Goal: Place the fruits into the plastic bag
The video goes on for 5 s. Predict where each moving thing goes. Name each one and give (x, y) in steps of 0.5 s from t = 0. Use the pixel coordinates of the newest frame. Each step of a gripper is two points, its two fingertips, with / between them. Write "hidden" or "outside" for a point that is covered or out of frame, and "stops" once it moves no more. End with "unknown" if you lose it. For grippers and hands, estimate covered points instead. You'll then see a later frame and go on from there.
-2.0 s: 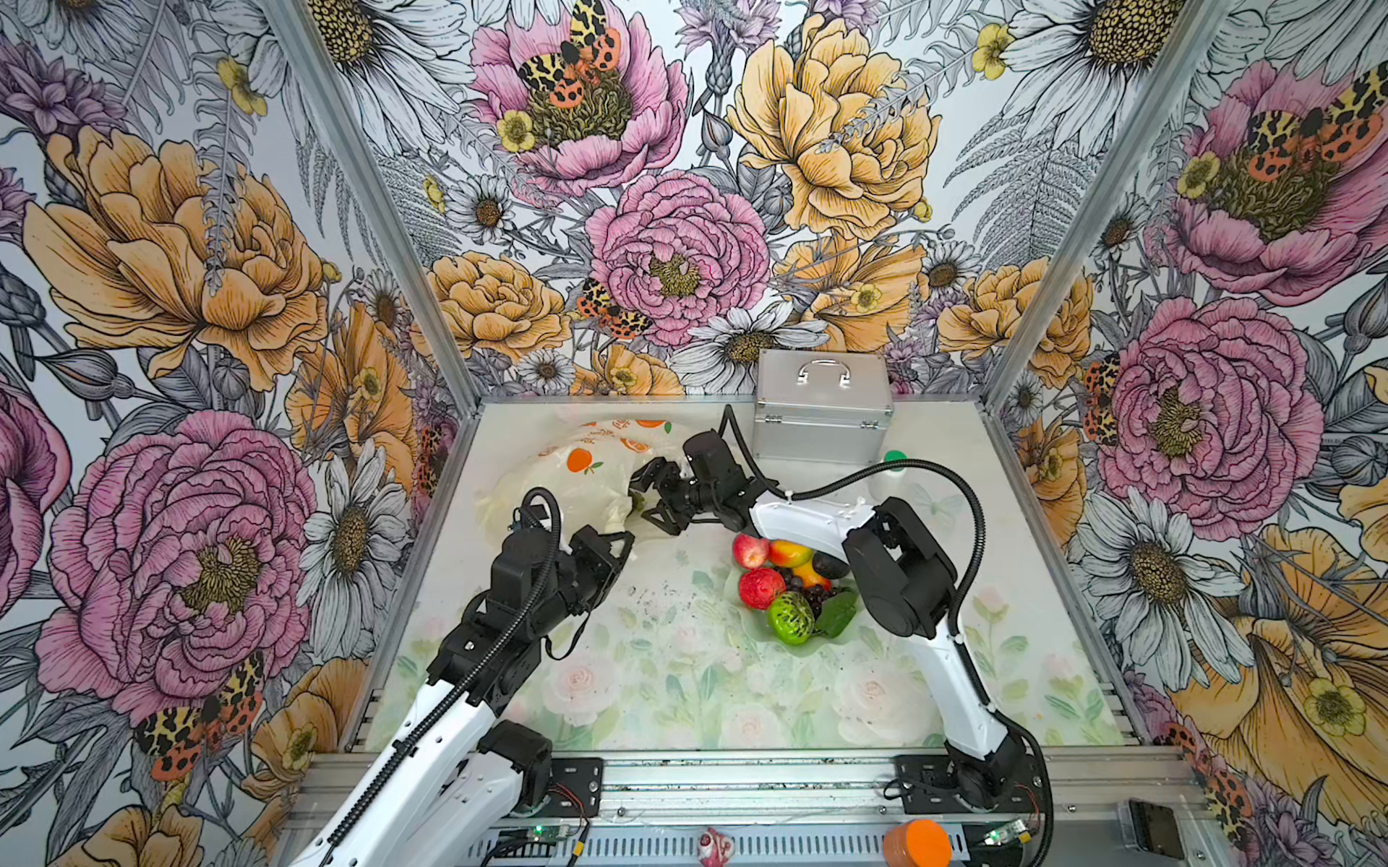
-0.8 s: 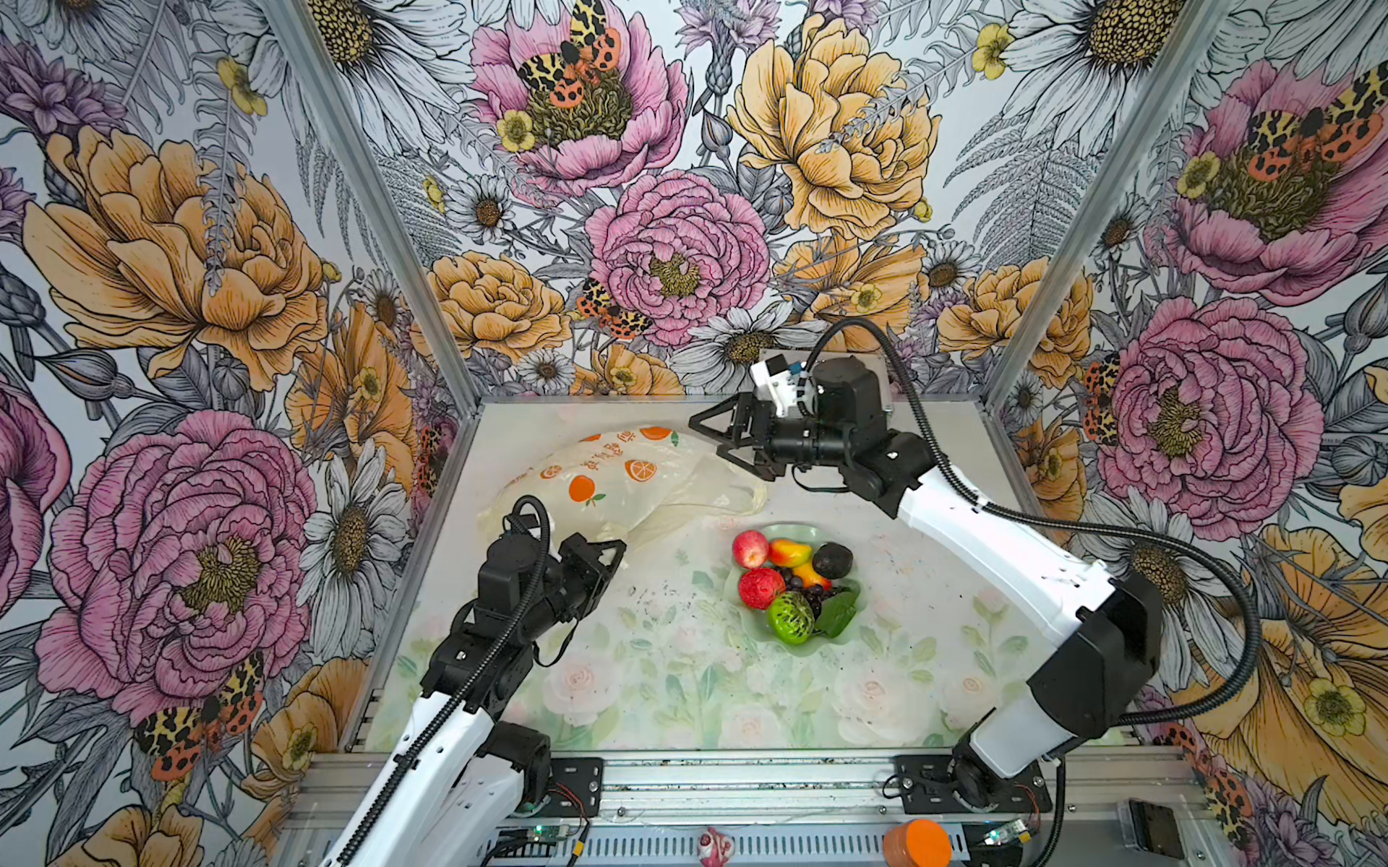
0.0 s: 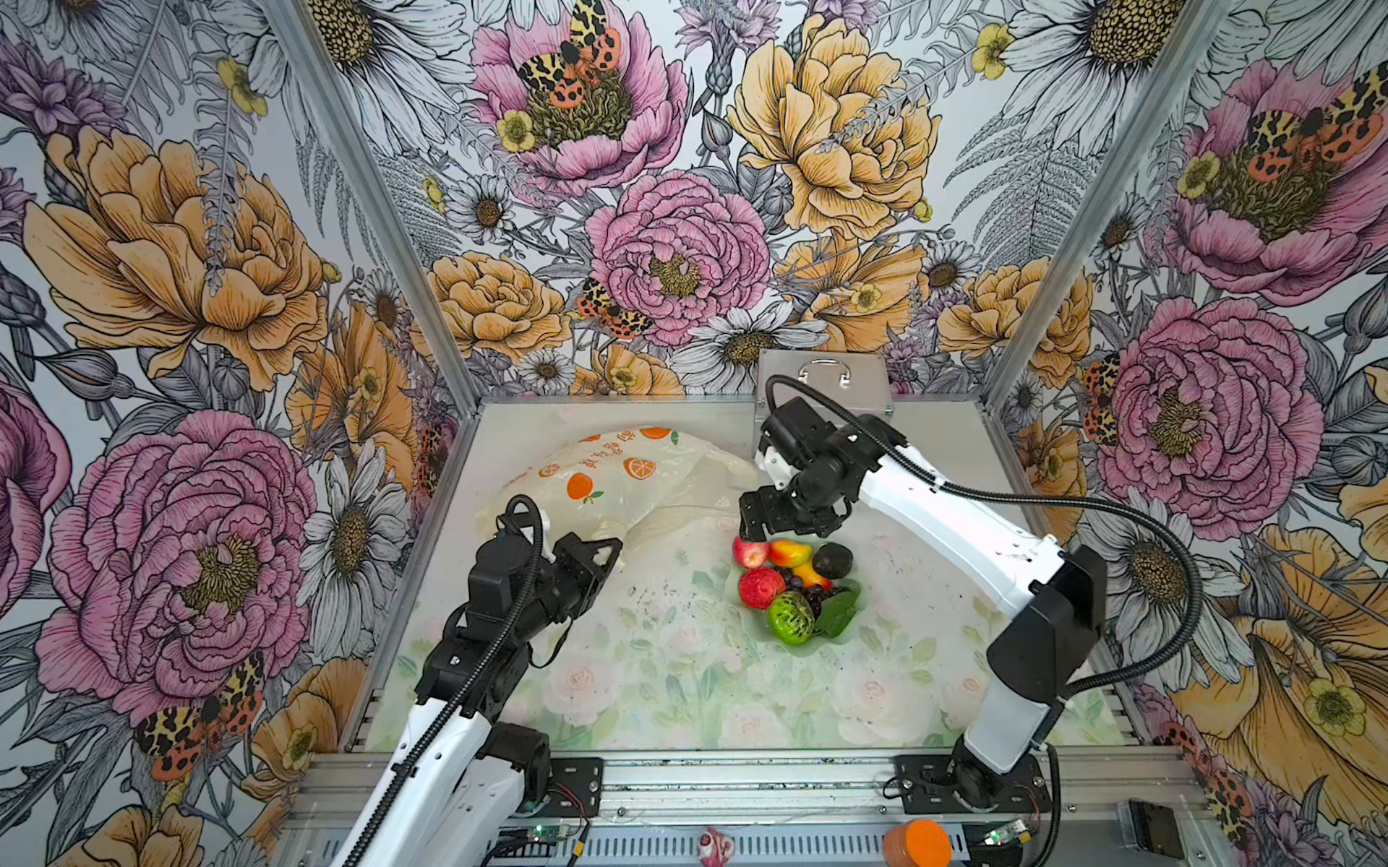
pink peach: (750, 548) (751, 549) (752, 550) (753, 551) (753, 551) (753, 551) (761, 535) (784, 507) (798, 472) (764, 483) (730, 496)
robot's right gripper: (744, 536)/(796, 528) (730, 548)/(776, 534) (731, 557)/(771, 543) (732, 563)/(769, 550) (730, 561)/(766, 548) (733, 560)/(764, 549) (739, 543)/(771, 534) (762, 510)/(797, 509) (785, 454)/(815, 463) (758, 460)/(776, 481) (711, 502)/(731, 520)

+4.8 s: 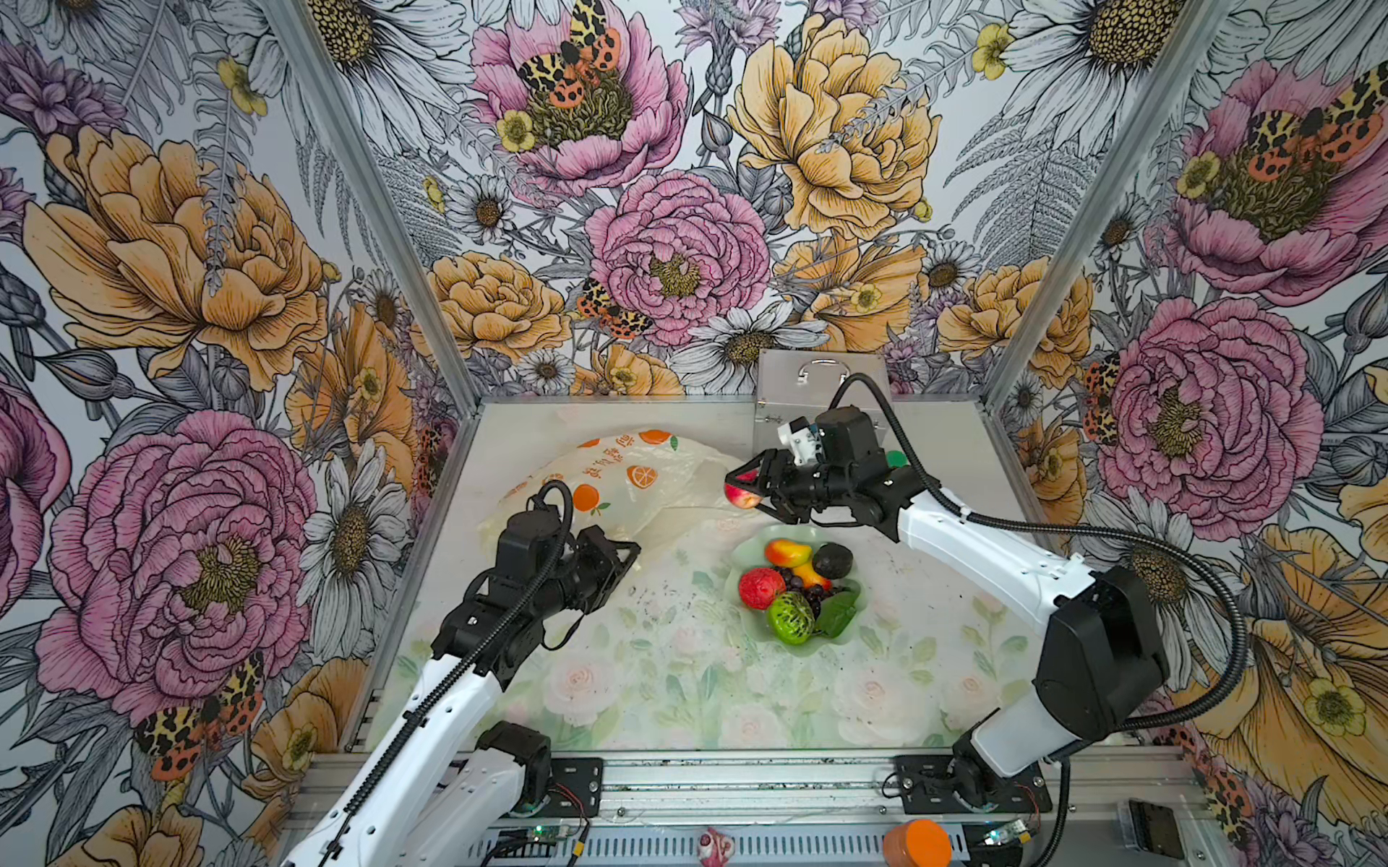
pink peach: (744, 490) (709, 504) (682, 513) (678, 510) hidden hidden hidden hidden hidden hidden hidden
robot's right gripper: (727, 480)/(746, 499) (684, 517)/(706, 534) (669, 508)/(691, 525) (662, 507)/(684, 524) (635, 469)/(665, 494) (656, 461)/(689, 486) (743, 454)/(786, 467) (776, 580)/(829, 567) (770, 616)/(818, 593) (770, 631)/(813, 605) (779, 635)/(815, 613)

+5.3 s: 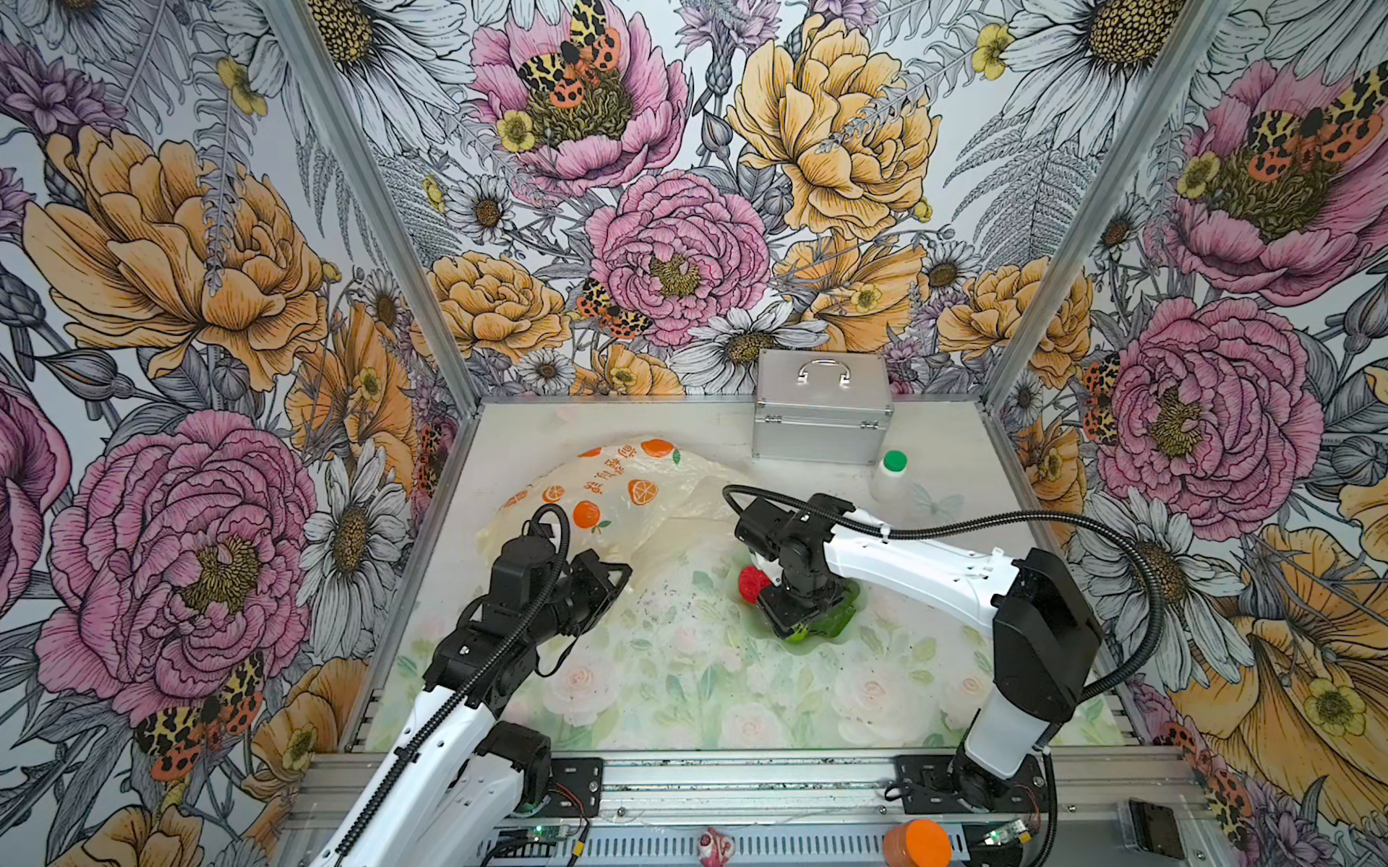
green custard apple: (794, 620) (792, 609) (792, 616) (792, 618) (791, 616) (779, 598) (728, 542) (689, 524) (665, 517) (647, 500) (631, 483)
robot's left gripper: (629, 570)/(629, 569) (630, 572)/(631, 571) (630, 562)/(631, 561) (629, 561)/(630, 561) (626, 560)/(627, 560) (627, 561)/(627, 560) (627, 544)/(628, 543) (628, 543)/(628, 543) (632, 531)/(632, 530) stops
robot's right gripper: (780, 631)/(812, 612) (788, 610)/(818, 597) (772, 576)/(810, 569) (765, 623)/(811, 607) (767, 627)/(807, 611) (775, 605)/(807, 597) (725, 534)/(753, 538) (670, 519)/(695, 527) (655, 515)/(677, 529) (638, 492)/(655, 514) (622, 451)/(643, 485)

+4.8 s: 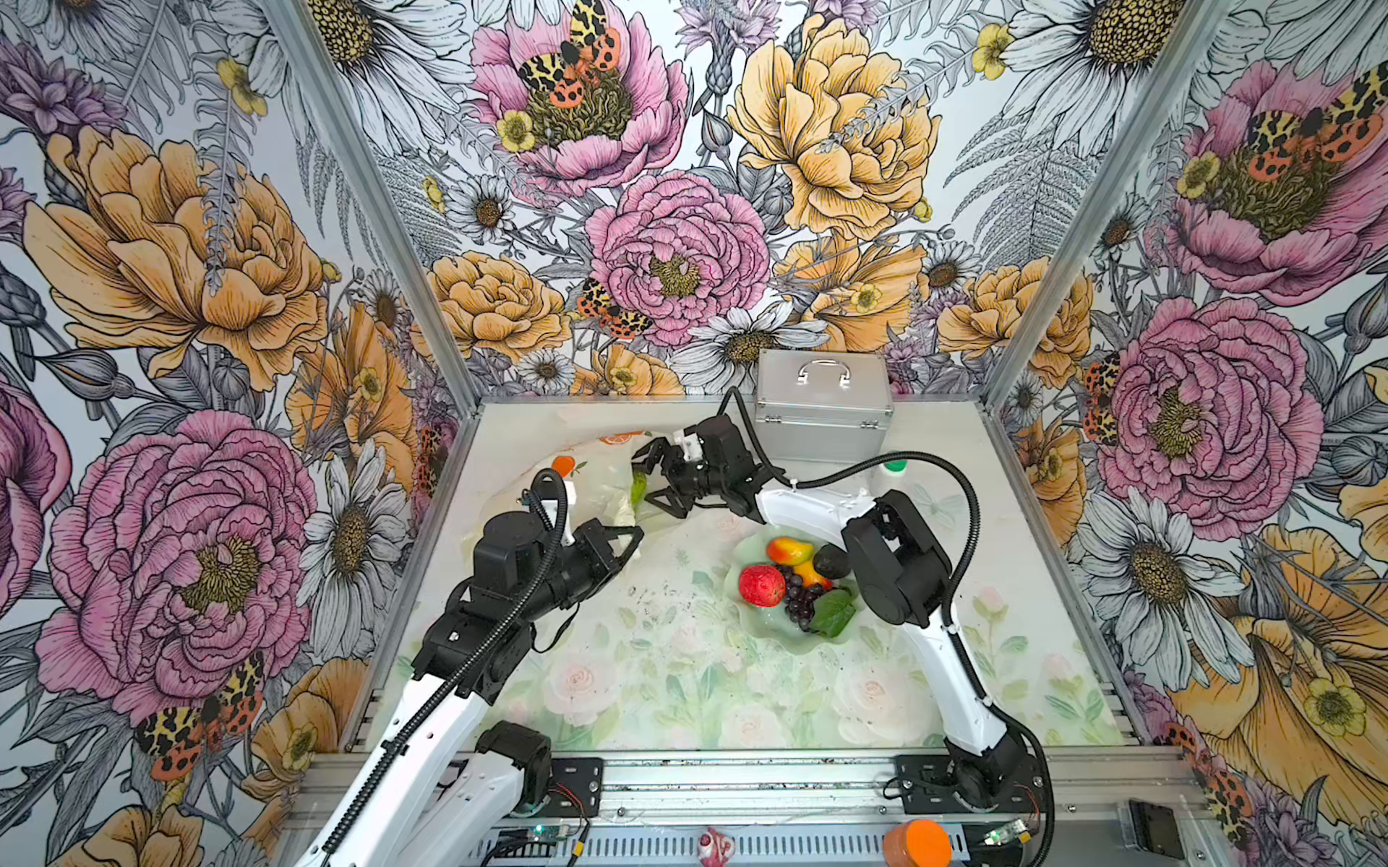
plastic bag with orange print: (601, 492) (609, 495) (632, 499) (647, 503) (660, 505) (670, 505) stops
green custard apple: (635, 490) hidden (668, 525) (673, 509) (681, 501) stops
robot's right gripper: (624, 461)/(646, 495) (649, 460)/(673, 493) (710, 459)/(742, 487) (681, 457)/(713, 479) (639, 430)/(660, 461) (716, 444)/(749, 458) (821, 538)/(877, 537) (819, 565)/(873, 555) (807, 562)/(857, 551) (805, 560)/(849, 552) (815, 556)/(840, 553)

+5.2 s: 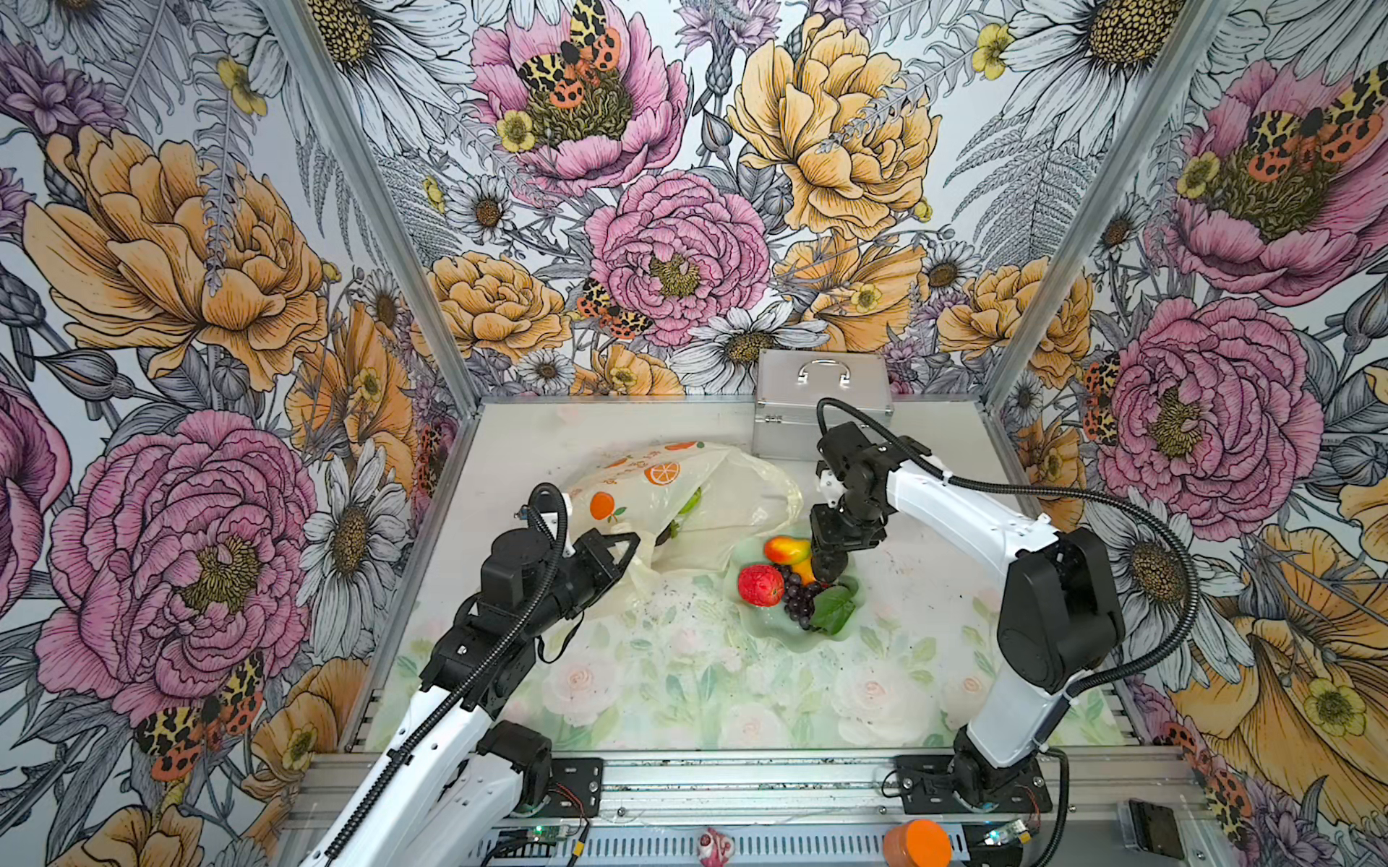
dark avocado: (828, 559) (828, 544) (793, 529) (739, 522) (689, 515) (672, 509) (670, 501) hidden hidden hidden hidden
robot's right gripper: (816, 550)/(842, 548) (820, 529)/(843, 533) (795, 511)/(811, 524) (742, 500)/(756, 514) (682, 499)/(697, 513) (664, 497)/(678, 513) (641, 470)/(659, 499) (635, 461)/(654, 495) (643, 468)/(663, 502) (673, 451)/(698, 487) (699, 467)/(732, 489)

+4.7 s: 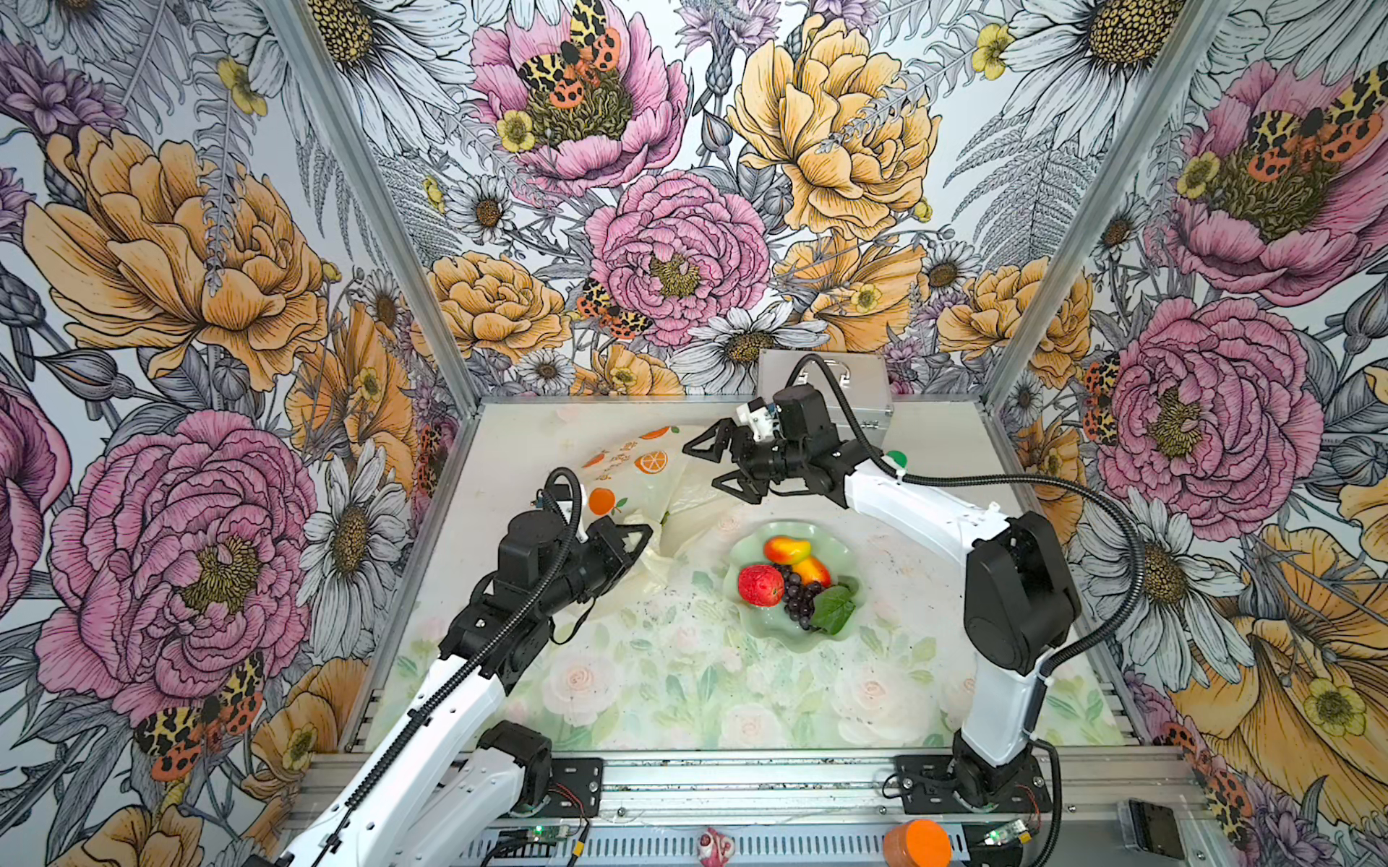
robot's left gripper: (651, 531)/(651, 530) (647, 532)/(648, 532) (643, 541)/(643, 540) (642, 543)/(642, 542) (644, 545)/(645, 544) (644, 549)/(645, 549) (640, 554)/(640, 554) stops
robot's right gripper: (683, 451)/(711, 483) (714, 478)/(752, 493) (754, 503)/(801, 504) (781, 542)/(832, 537) (776, 581)/(827, 573) (759, 599)/(810, 589) (741, 589)/(788, 580) (738, 588)/(782, 579) stops

